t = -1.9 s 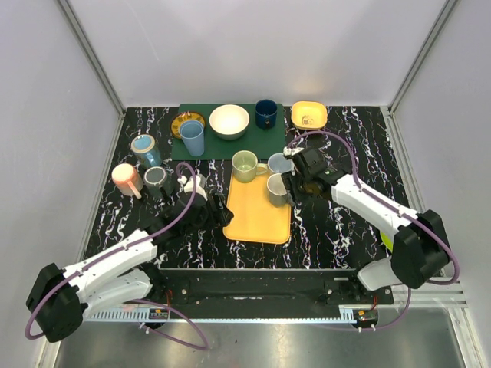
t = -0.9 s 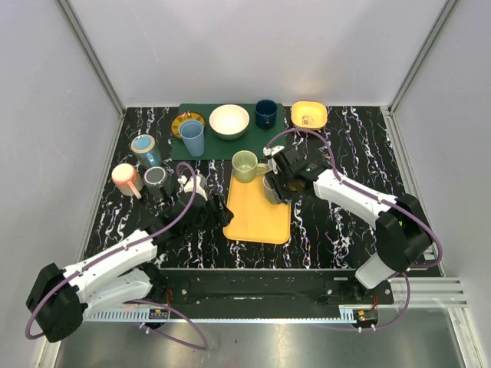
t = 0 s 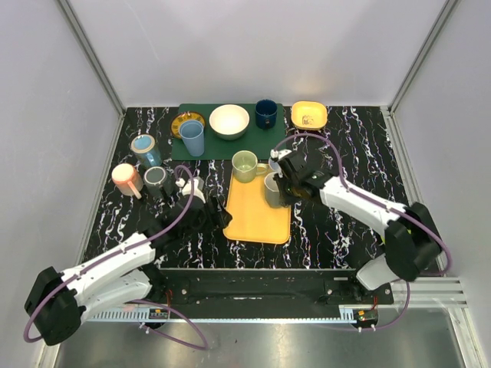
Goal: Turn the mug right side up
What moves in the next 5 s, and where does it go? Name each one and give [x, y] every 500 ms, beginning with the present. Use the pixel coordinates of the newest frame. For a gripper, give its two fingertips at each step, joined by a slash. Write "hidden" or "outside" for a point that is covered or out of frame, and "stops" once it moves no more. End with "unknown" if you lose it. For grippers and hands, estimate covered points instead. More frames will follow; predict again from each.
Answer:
grey-blue mug: [275, 189] [262, 178] [244, 168] [239, 164] [242, 162] [247, 163] [244, 164] [211, 170] [195, 190] [194, 192] [195, 186]
robot's left gripper: [213, 220]/[232, 217] [213, 210]/[227, 204] [241, 201]/[244, 202] [249, 183]/[247, 187] [252, 180]/[252, 181] [257, 183]/[257, 183] [253, 180]/[253, 180] [219, 185]/[221, 185] [193, 214]/[195, 214] [189, 208]/[192, 208] [189, 200]/[200, 198]
robot's right gripper: [282, 200]/[285, 199] [270, 188]/[273, 188] [249, 182]/[250, 182] [250, 183]/[250, 183] [252, 182]/[252, 182] [258, 185]/[259, 184] [257, 200]/[259, 196] [270, 204]/[275, 198] [275, 207]/[282, 202] [276, 208]/[284, 203] [279, 209]/[287, 204]

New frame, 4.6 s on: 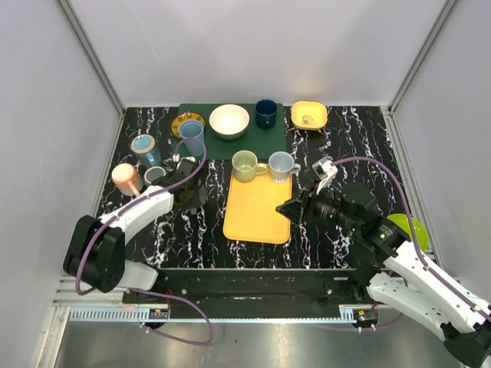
robot's left gripper: [192, 205]/[195, 205] [185, 199]/[201, 196] [181, 186]/[202, 182] [192, 197]/[211, 197] [194, 198]/[213, 198] [195, 199]/[213, 199] [196, 199]/[215, 199] [198, 201]/[216, 201] stops
robot's right gripper: [276, 208]/[284, 203] [279, 207]/[288, 203] [287, 181]/[303, 177] [299, 169]/[314, 163] [289, 174]/[301, 167] [287, 173]/[299, 166] [288, 178]/[299, 172] [279, 182]/[289, 175] [280, 181]/[290, 175] [284, 177]/[286, 176] [288, 183]/[289, 182]

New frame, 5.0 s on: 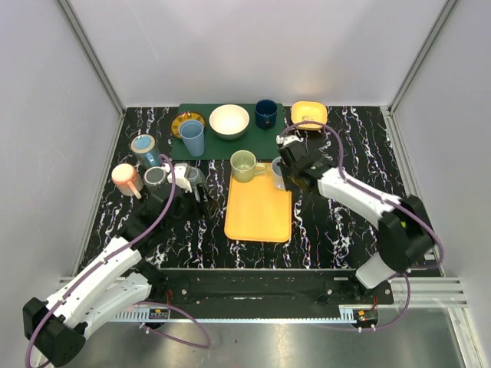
pale footed mug: [283, 173] [272, 168] [257, 159] [254, 158] [258, 155] [259, 158] [242, 160] [201, 195] hidden hidden hidden
robot's left gripper: [201, 203]/[219, 203] [221, 198]/[234, 196] [253, 189]/[254, 192] [260, 174]/[258, 178] [264, 175]/[264, 176] [267, 177]/[267, 177] [253, 177]/[254, 177] [194, 209]/[196, 209] [183, 233]/[185, 232] [185, 238]/[187, 238] [182, 230]/[200, 224]
robot's right gripper: [289, 183]/[290, 183] [282, 184]/[283, 184] [263, 178]/[263, 178] [263, 179]/[263, 179] [266, 178]/[266, 178] [271, 181]/[271, 181] [273, 197]/[279, 191] [287, 199]/[299, 194] [286, 201]/[298, 197] [285, 202]/[297, 199] [281, 194]/[295, 191]

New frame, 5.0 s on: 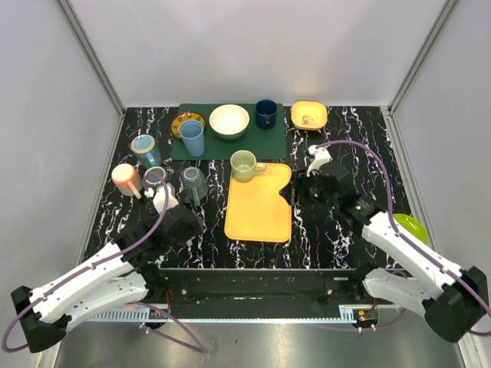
light green mug: [245, 166] [245, 166] [245, 166] [243, 166] [243, 166] [244, 166] [247, 166] [258, 160] [256, 175] [253, 173] [253, 170]
robot's left gripper: [184, 228]/[202, 222] [199, 213]/[218, 211] [196, 212]/[218, 210] [196, 212]/[219, 211] [197, 213]/[219, 211] [197, 214]/[220, 213] [199, 215]/[221, 214] [209, 207]/[231, 204] [243, 203]/[253, 202] [266, 201]/[269, 203] [272, 198]/[276, 199]
robot's right gripper: [280, 192]/[294, 189] [258, 165]/[270, 154] [261, 177]/[270, 165] [257, 173]/[264, 163] [255, 169]/[261, 161] [254, 170]/[257, 167] [258, 175]/[261, 173] [267, 165]/[270, 163] [268, 181]/[271, 181] stops

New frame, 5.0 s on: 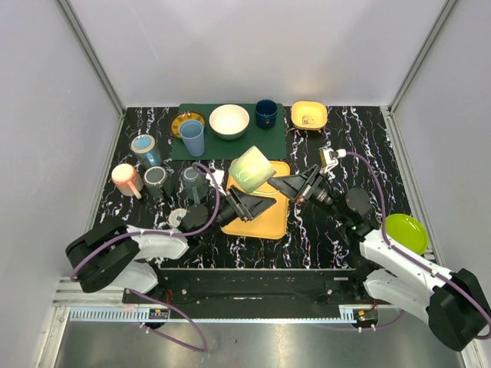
light green mug: [252, 170] [256, 168] [258, 161] [263, 157] [270, 160] [273, 163] [271, 165] [263, 158] [282, 147] [314, 177] [317, 184]
robot's left gripper: [271, 200]/[276, 200] [273, 192]/[274, 200] [271, 179]/[273, 186] [273, 169]/[275, 174] [278, 174]/[279, 177] [279, 178]/[279, 180] [273, 183]/[273, 184] [265, 178]/[265, 178] [279, 164]/[281, 165] [303, 187]/[306, 188] [311, 192]/[313, 194]
robot's right gripper: [270, 179]/[270, 180] [276, 177]/[276, 178] [273, 174]/[273, 174] [273, 179]/[273, 179] [275, 184]/[276, 184] [277, 188]/[278, 187] [273, 192]/[274, 191] [274, 203]/[277, 197] [310, 200]/[322, 198] [344, 194]/[360, 197] [346, 197]/[363, 200]

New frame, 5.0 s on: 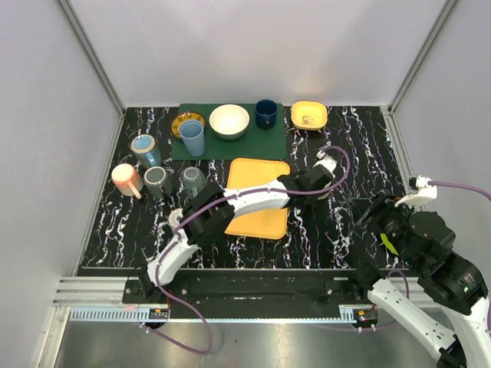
robot's left gripper: [311, 193]/[313, 194] [304, 190]/[317, 197] [268, 156]/[296, 164] [207, 180]/[236, 182] [186, 181]/[215, 181] [181, 181]/[210, 178] [179, 181]/[207, 178] [180, 181]/[208, 178] [182, 181]/[210, 179] [184, 181]/[211, 179] [186, 182]/[214, 180]
robot's right gripper: [347, 197]/[363, 200] [349, 197]/[365, 200] [336, 185]/[354, 189] [292, 158]/[313, 160] [269, 124]/[287, 126] [275, 106]/[290, 110] [271, 108]/[285, 112] [271, 111]/[281, 114] [278, 114]/[279, 114] stops

